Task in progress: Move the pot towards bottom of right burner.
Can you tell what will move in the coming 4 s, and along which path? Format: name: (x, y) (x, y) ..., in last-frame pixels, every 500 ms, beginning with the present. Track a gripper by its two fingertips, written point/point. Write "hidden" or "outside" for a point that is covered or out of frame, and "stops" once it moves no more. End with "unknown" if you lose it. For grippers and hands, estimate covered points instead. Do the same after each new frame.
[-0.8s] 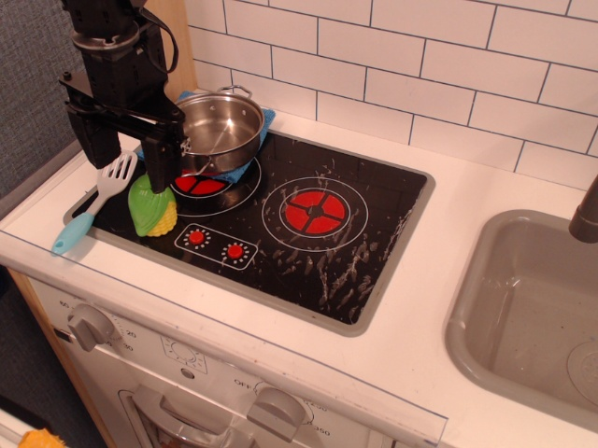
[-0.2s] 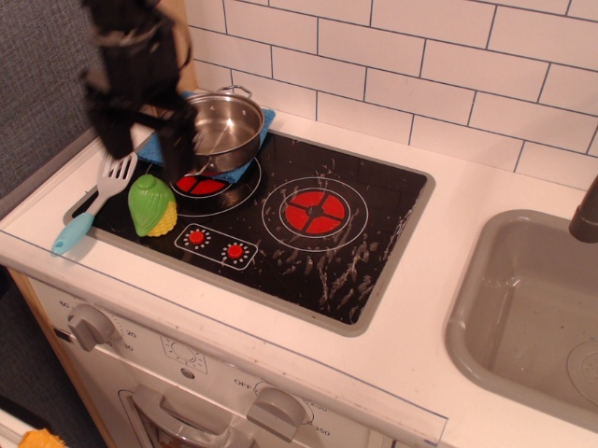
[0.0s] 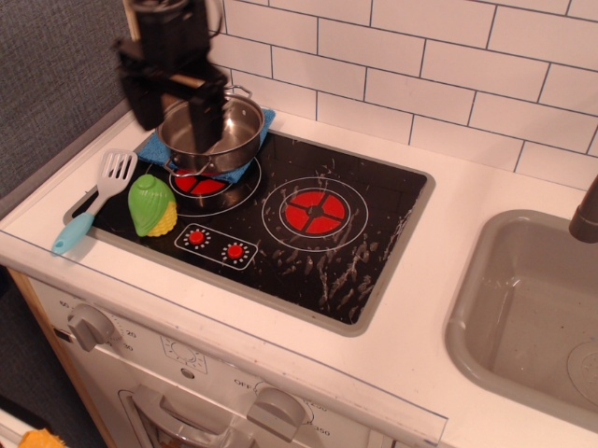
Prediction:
silver metal pot: (210, 133) (210, 133) (207, 133) (200, 135) (221, 124) (249, 173) (258, 224) (268, 259) (279, 279)
black robot gripper: (150, 127)/(206, 149) (199, 136)/(252, 158) (223, 144)/(250, 157) (228, 148)/(243, 157) (244, 124)/(258, 134) (269, 176)/(281, 189) (275, 234)/(285, 250) (282, 274)/(291, 291) (268, 254)/(297, 282)

